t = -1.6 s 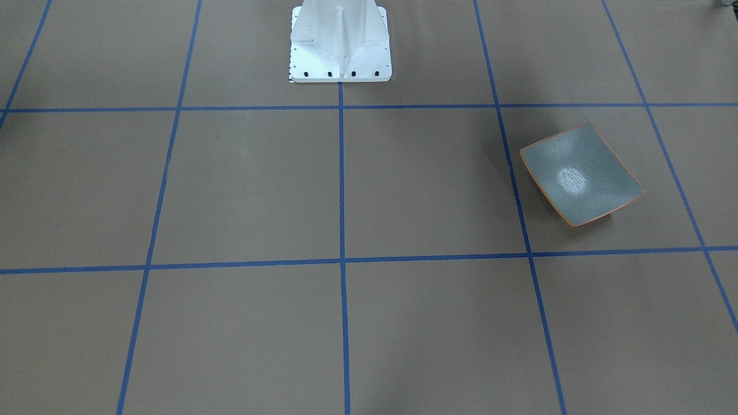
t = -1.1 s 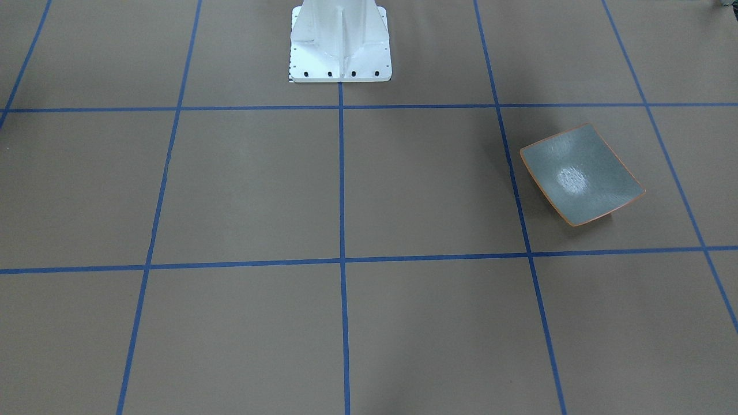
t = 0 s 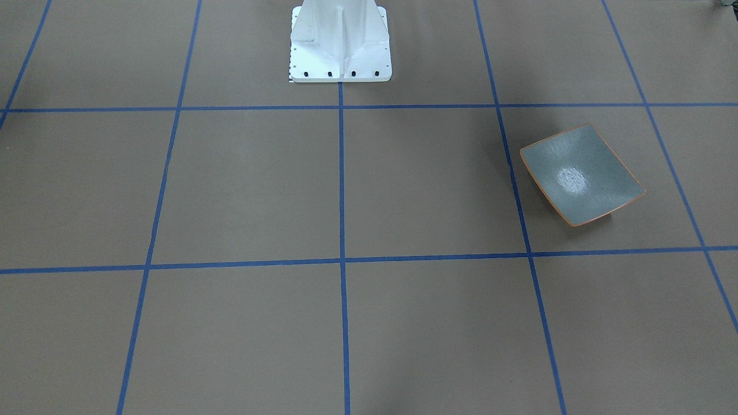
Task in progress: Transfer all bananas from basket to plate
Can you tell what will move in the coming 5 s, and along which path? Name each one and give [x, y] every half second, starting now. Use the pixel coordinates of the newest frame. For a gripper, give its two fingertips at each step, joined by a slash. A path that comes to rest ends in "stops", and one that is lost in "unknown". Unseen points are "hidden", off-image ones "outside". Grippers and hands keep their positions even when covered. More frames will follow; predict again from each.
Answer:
bright yellow banana: hidden hidden hidden hidden hidden hidden hidden [176, 182] [215, 173] [265, 157] [287, 139]
robot's left gripper: outside outside outside outside outside outside [673, 152]/[641, 147] [555, 150]/[518, 143] [516, 166]/[478, 154] [448, 169]/[413, 158] [405, 145]/[378, 138]
robot's right gripper: outside outside outside outside outside outside [27, 161]/[9, 171] [160, 144]/[141, 153] [242, 137]/[223, 146] [283, 118]/[264, 129] [310, 98]/[292, 111]

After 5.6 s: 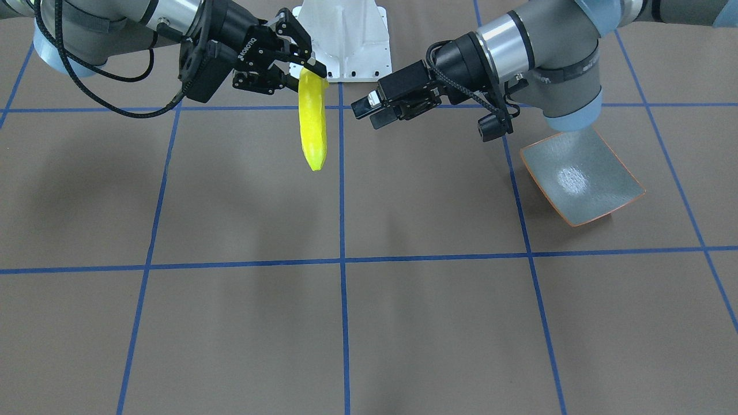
bright yellow banana: [312, 116] [323, 104] [330, 99] [336, 95] [342, 91] [344, 90] [346, 89] [442, 116] [538, 144] [607, 164] [603, 167]
robot's left gripper: [372, 123]/[354, 113] [360, 114]/[344, 101] [349, 108]/[330, 91] [342, 104]/[323, 87] [337, 102]/[319, 86] [329, 99]/[320, 91] [339, 99]/[330, 91] [433, 129]/[426, 125] [560, 165]/[555, 165] [601, 179]/[593, 183] [604, 181]/[596, 187]
robot's right gripper: [325, 76]/[309, 92] [335, 61]/[320, 79] [344, 52]/[329, 71] [346, 52]/[332, 71] [349, 49]/[334, 69] [352, 46]/[333, 73] [340, 34]/[310, 80] [282, 64]/[251, 103] [210, 110]/[180, 138] [150, 143]/[121, 161] [132, 158]/[104, 172]

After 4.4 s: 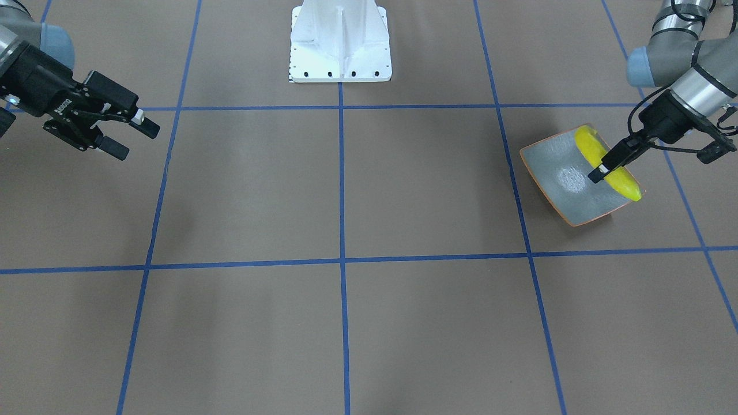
bright yellow banana: [608, 164] [604, 166] [600, 169] [596, 172] [583, 181] stops
robot's left gripper: [597, 177]/[590, 179] [605, 180]/[597, 186] [599, 183]/[590, 190] [602, 182]/[591, 189] [612, 175]/[591, 190] [631, 168]/[608, 181] [663, 153]/[643, 162] [669, 153]/[648, 160] [714, 159]/[685, 160] outside/[711, 159] outside/[713, 157]
robot's right gripper: [161, 134]/[132, 155] [135, 156]/[106, 171] [131, 161]/[103, 174] [132, 161]/[103, 174] [131, 161]/[103, 174] [126, 161]/[98, 173] [50, 171]/[20, 179] outside outside outside outside

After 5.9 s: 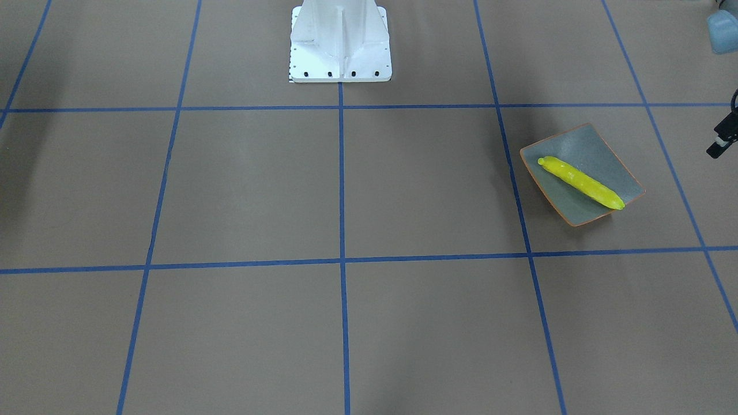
robot's left gripper: outside/[712, 157] outside/[712, 157] outside/[712, 156] outside/[712, 156] outside/[712, 156] outside/[712, 156] outside/[711, 156] outside/[710, 155] outside/[706, 157] [717, 171]/[692, 171] [609, 180]/[581, 175]
robot's right gripper: outside outside outside outside outside outside outside outside outside outside [29, 145]/[8, 158]

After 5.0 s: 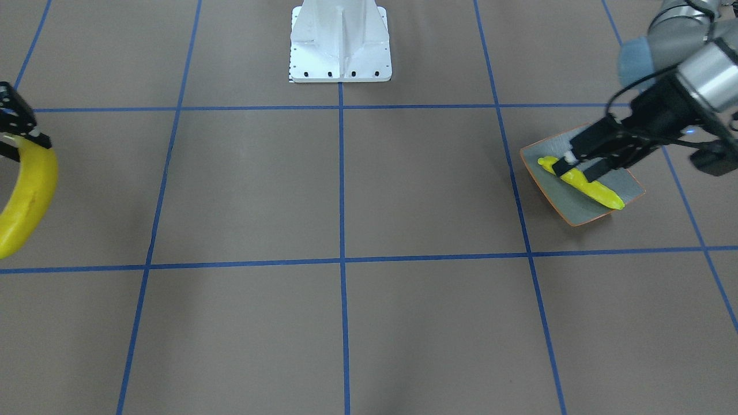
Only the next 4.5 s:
yellow banana with dark tip: [26, 197] [133, 180] [199, 158] [260, 136] [312, 116] [323, 105] [328, 97] [331, 91] stops
robot's left gripper: [592, 179]/[563, 174] [455, 166]/[419, 155] [400, 146]/[366, 137] [373, 127]/[339, 119] [358, 117]/[324, 110] [353, 117]/[318, 108] [350, 120]/[315, 107] [345, 115]/[311, 99] [345, 111]/[311, 94] [340, 106]/[313, 92]
robot's right gripper: [43, 144]/[22, 157] [181, 126]/[163, 138] [258, 96]/[241, 110] [301, 79]/[285, 95] [322, 70]/[307, 87] [331, 59]/[315, 76] [333, 47]/[318, 65] [336, 43]/[321, 61] stops

